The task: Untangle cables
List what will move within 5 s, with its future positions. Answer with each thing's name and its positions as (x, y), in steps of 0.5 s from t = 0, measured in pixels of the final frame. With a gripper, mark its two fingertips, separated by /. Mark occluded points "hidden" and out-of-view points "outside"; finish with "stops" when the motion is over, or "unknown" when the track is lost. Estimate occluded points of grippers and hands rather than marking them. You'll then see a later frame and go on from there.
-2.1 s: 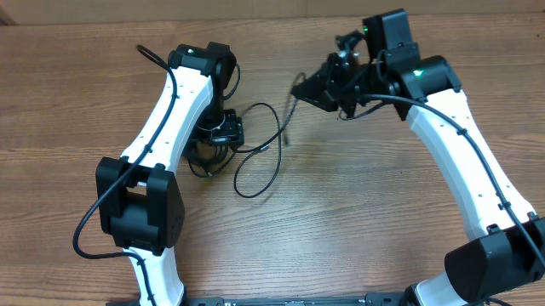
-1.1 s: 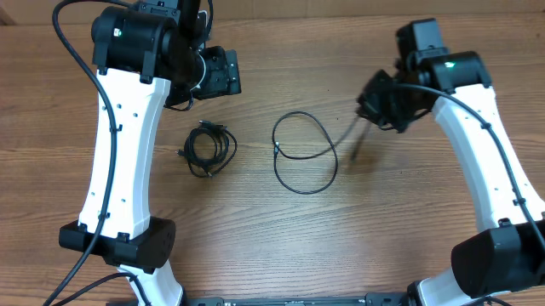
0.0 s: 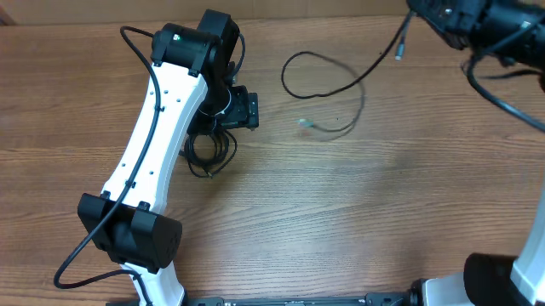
loose black cable: (342, 85) (387, 134) (381, 140) (374, 146) (370, 151) (367, 155) (369, 158) (374, 159) (385, 163) stops
robot's right gripper: (413, 6)/(413, 6) (439, 66)/(439, 66) (416, 103)/(416, 103) (411, 99)/(411, 99) (394, 108)/(394, 108) (373, 116)/(405, 135) (395, 112)/(397, 113) (399, 114)/(439, 134) (389, 120)/(424, 137) (392, 132)/(410, 141) (387, 144)/(404, 153)

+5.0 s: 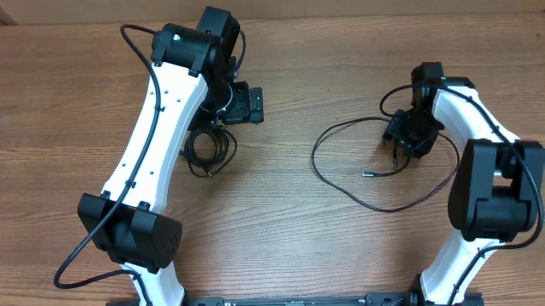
loose black cable: (385, 163) (385, 163) (386, 160) (376, 146) (360, 148) (354, 161) (354, 168) stops
robot's right gripper: (387, 144)/(404, 153) (392, 150)/(397, 152) (399, 138)/(399, 138) (380, 101)/(380, 101) (338, 108)/(338, 108) (331, 150)/(331, 150) (330, 164)/(330, 164) (305, 168)/(335, 168) (295, 186)/(327, 179) (313, 182)/(313, 182) (327, 150)/(346, 151)

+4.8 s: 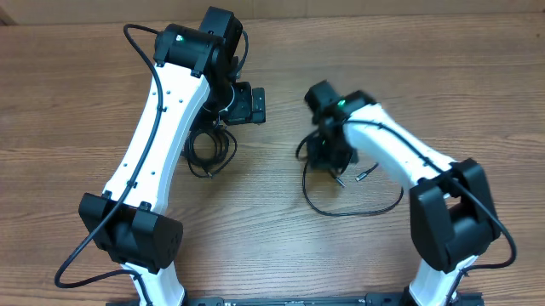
loose black cable: (353, 168) (353, 168) (352, 167) (349, 166) (344, 162) (341, 160) (343, 164) stops
robot's right gripper: (323, 166)/(324, 166) (328, 158)/(344, 158) (322, 169)/(334, 169) (330, 167)/(330, 167) (321, 127)/(321, 127) (313, 152)/(313, 152) (314, 182)/(314, 182) (305, 191)/(323, 179) (323, 151)/(360, 154) (375, 146)/(410, 166) (377, 164)/(404, 188)

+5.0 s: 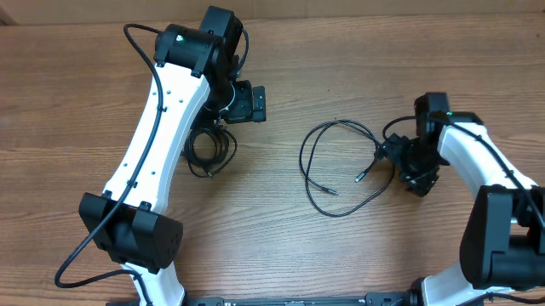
loose black cable: (345, 164) (343, 164) (341, 162) (338, 162) (334, 160) (330, 159) (331, 155) (333, 150) (387, 118) (418, 112) (419, 116)
robot's right gripper: (377, 164)/(404, 188) (363, 162)/(388, 184) (358, 156)/(382, 177) (358, 151)/(382, 170) (361, 155)/(376, 167) (366, 158)/(371, 162) (366, 157)/(373, 162) (373, 163)/(373, 163) (428, 118)/(428, 118) (443, 139)/(451, 158) (445, 139)/(462, 171)

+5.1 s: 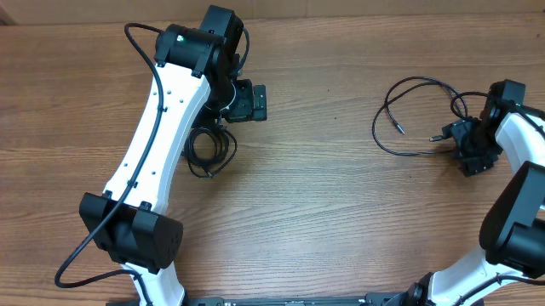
loose black cable: (419, 116) (418, 116) (408, 99) (413, 90) (416, 85) (416, 85) (416, 85) (416, 85) (456, 76) (450, 65) (450, 65)
robot's right gripper: (446, 140)/(461, 167) (434, 136)/(445, 155) (433, 127)/(433, 128) (442, 85)/(442, 85) (460, 64)/(485, 95) (374, 100)/(399, 113) (369, 103)/(390, 106) (379, 115)/(388, 116) (418, 85)/(418, 85) (438, 23)/(461, 28) (447, 48)/(484, 65)

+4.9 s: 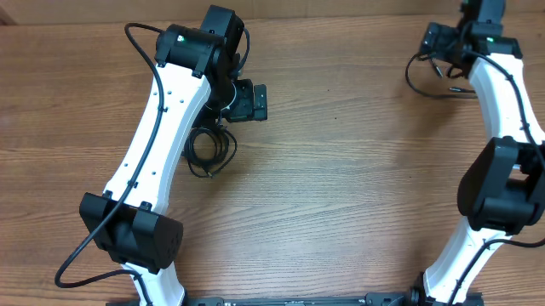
loose black cable: (450, 65) (450, 65) (450, 65) (444, 57) (437, 48) stops
robot's left gripper: (217, 124)/(261, 118) (217, 123)/(262, 117) (216, 125)/(261, 117) (216, 125)/(261, 118) (216, 127)/(261, 119) (216, 125)/(261, 118) (211, 124)/(257, 117) (160, 137)/(209, 119) (142, 147)/(184, 123) (187, 158)/(219, 142) (198, 155)/(223, 141)
robot's right gripper: (432, 43)/(471, 56) (466, 69)/(494, 94) (455, 79)/(476, 107) (456, 70)/(475, 98) (433, 53)/(450, 78) (474, 59)/(486, 90) (482, 63)/(498, 102) (344, 89)/(376, 104) (281, 121)/(314, 127) (282, 126)/(316, 133) (283, 124)/(317, 131)

